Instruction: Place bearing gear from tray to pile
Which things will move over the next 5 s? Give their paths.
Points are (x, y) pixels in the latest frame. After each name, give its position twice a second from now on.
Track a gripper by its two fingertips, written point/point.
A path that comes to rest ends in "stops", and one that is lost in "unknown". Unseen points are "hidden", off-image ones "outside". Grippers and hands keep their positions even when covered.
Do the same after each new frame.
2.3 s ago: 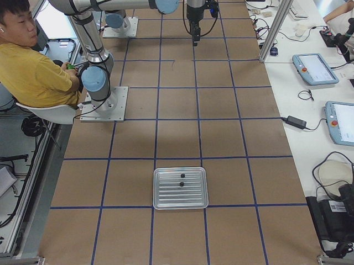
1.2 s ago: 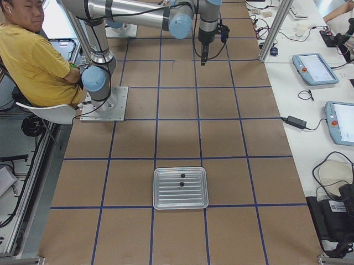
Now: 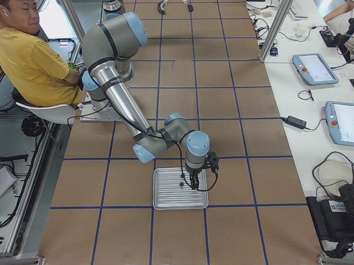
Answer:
small black bearing gear: (181, 184) hidden hidden hidden hidden hidden hidden hidden (202, 128) (192, 84) (186, 59)
robot's right gripper: (191, 169)/(193, 186) (186, 173)/(192, 190) (177, 181)/(182, 195) (177, 181)/(182, 195) (177, 180)/(182, 194) (178, 180)/(182, 191) (179, 183)/(181, 189) (185, 178)/(187, 182) (201, 126)/(203, 129) (196, 74)/(197, 77) (182, 53)/(182, 56)

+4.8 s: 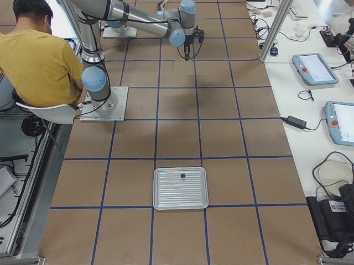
small black bearing gear: (183, 176) (183, 176) (183, 176) (183, 176) (183, 176) (183, 176) hidden hidden hidden hidden (193, 149)
robot's left gripper: outside outside outside outside/(190, 3) (190, 17)/(189, 24) (188, 36)/(187, 43) (188, 45)/(186, 53) (187, 50)/(185, 58) (185, 52)/(184, 58) stops
robot's right gripper: (187, 59)/(187, 61) (181, 52)/(180, 54) (186, 51)/(185, 55) (201, 63)/(203, 74) (193, 117)/(200, 131) (179, 151)/(187, 165) (178, 169)/(189, 182) (176, 172)/(188, 183) (178, 174)/(185, 181) (181, 175)/(185, 178) (193, 139)/(196, 142)

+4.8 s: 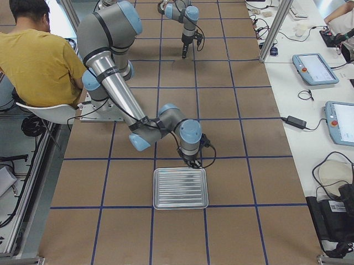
small black bearing gear: (195, 166) (191, 127) (188, 91) (187, 78) (186, 66) (186, 57) stops
robot's left gripper: (184, 53)/(183, 58) (184, 55)/(183, 57) (187, 49)/(186, 51) (196, 22)/(196, 24) (189, 4)/(190, 6) outside/(182, 1) (180, 3)/(180, 4) (178, 2)/(179, 5) outside/(188, 4) (199, 11)/(199, 17) (197, 31)/(197, 39)
robot's right gripper: (187, 163)/(191, 166) (191, 112)/(193, 115) (187, 87)/(188, 90) (187, 69)/(188, 71) (185, 54)/(185, 56) (191, 50)/(190, 58) (199, 48)/(200, 59) (194, 39)/(196, 51) (195, 38)/(197, 49) (195, 35)/(196, 47) (190, 35)/(190, 47)

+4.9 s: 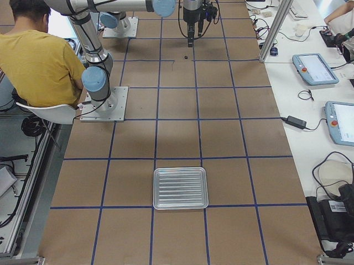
small black bearing gear: (186, 57) (186, 57) (186, 57) (186, 57) (186, 57) (186, 54) (186, 49) stops
robot's left gripper: (199, 28)/(199, 35) (192, 42)/(191, 50) (188, 50)/(186, 58) (187, 52)/(185, 60) (186, 55)/(185, 59) (187, 55)/(186, 58) (196, 39)/(196, 41) (197, 15)/(197, 17) (186, 5)/(186, 6) (180, 4)/(180, 6) (179, 6)/(179, 7)

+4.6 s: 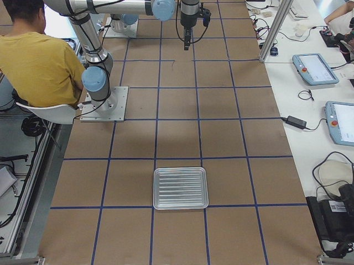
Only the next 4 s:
robot's left gripper: (180, 5)/(180, 6) (179, 6)/(179, 7) (179, 6)/(180, 8) (180, 5)/(180, 8) (181, 3)/(181, 7) outside/(190, 1) outside outside outside

